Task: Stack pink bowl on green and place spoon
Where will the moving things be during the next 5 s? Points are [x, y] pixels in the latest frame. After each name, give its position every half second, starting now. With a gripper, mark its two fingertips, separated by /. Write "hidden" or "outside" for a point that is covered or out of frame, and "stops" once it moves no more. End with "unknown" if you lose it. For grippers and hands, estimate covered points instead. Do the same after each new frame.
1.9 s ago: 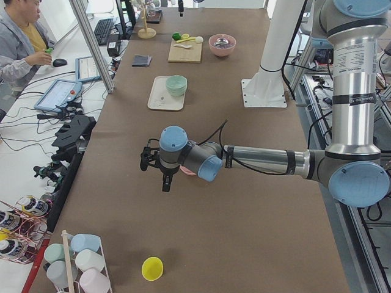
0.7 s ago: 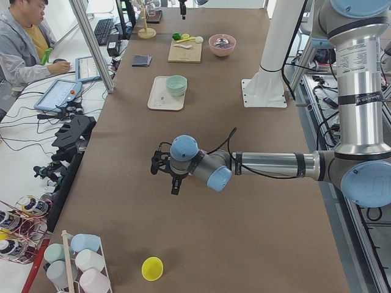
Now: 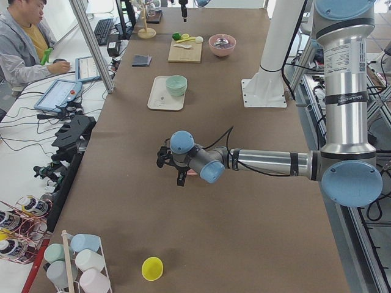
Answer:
small pink bowl: [191, 167] [191, 167] [191, 167] [191, 167] [191, 167] hidden hidden hidden hidden [175, 81] [176, 79]
robot's left gripper: [182, 183]/[186, 165] [184, 180]/[188, 163] [185, 180]/[189, 164] [185, 179]/[189, 163] [186, 179]/[189, 166] [187, 175]/[189, 170] [186, 164]/[186, 164] [177, 130]/[177, 130] [175, 99]/[175, 99] [177, 88]/[177, 88] [178, 84]/[178, 84]
robot's right gripper: [184, 21]/[182, 16] [185, 23]/[183, 18] [185, 24]/[183, 19] [184, 25]/[182, 20] [185, 28]/[182, 23] [185, 29]/[182, 24] [184, 29]/[182, 24] [183, 34]/[182, 29] [183, 44]/[184, 39] [182, 47]/[182, 42] [181, 48]/[182, 42]

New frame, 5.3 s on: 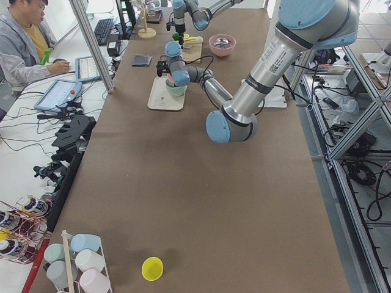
white spoon: [183, 46] [183, 46] [183, 46] [181, 49] [178, 53] [175, 57] [176, 67] [174, 74] [173, 77] [171, 79] [170, 79]
robot's left gripper: [178, 85]/[178, 84] [176, 89]/[176, 81] [176, 90]/[177, 77] [176, 90]/[177, 77] [178, 94]/[178, 81] [182, 117]/[185, 103] [184, 134]/[188, 120] [183, 135]/[188, 120] [183, 135]/[188, 121] [181, 142]/[186, 127] [183, 171]/[190, 155]
robot's right gripper: [181, 48]/[182, 43] [181, 49]/[182, 43] [181, 49]/[181, 46] [181, 48]/[181, 47] [176, 50]/[177, 49] [173, 60]/[174, 60] [174, 70]/[175, 69] [173, 73]/[174, 72] [171, 72]/[175, 70] [177, 51]/[180, 46] [181, 28]/[180, 22]

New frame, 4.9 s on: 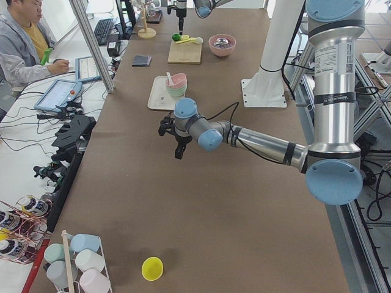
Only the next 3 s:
robot's left gripper: [180, 159]/[187, 144] [195, 194]/[201, 177] [196, 199]/[202, 181] [195, 198]/[201, 181] [194, 197]/[200, 180] [192, 198]/[198, 181] [189, 198]/[195, 181]
robot's right gripper: [180, 33]/[180, 28] [182, 21]/[180, 16] stops

